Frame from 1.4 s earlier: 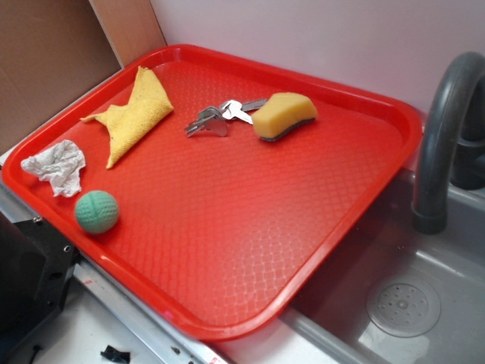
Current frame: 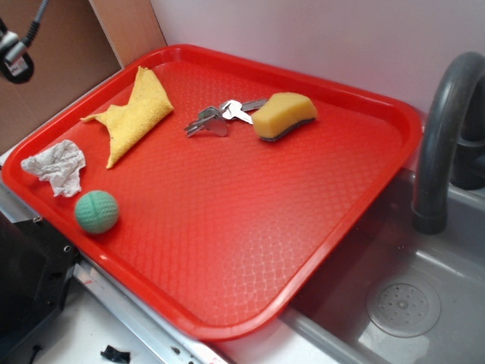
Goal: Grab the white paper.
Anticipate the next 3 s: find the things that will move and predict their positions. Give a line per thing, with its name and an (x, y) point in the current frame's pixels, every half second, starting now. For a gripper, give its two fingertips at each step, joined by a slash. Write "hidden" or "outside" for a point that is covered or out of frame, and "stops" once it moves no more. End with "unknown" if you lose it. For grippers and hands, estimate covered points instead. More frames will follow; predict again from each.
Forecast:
crumpled white paper: (58, 167) (58, 167) (58, 169) (58, 172) (64, 160) (70, 145) (74, 136)
robot's right gripper: outside/(17, 72) (24, 96)/(55, 114) (44, 136)/(70, 155) (44, 154)/(68, 175) (47, 163)/(63, 176) (51, 165)/(62, 173) (52, 87)/(62, 92)

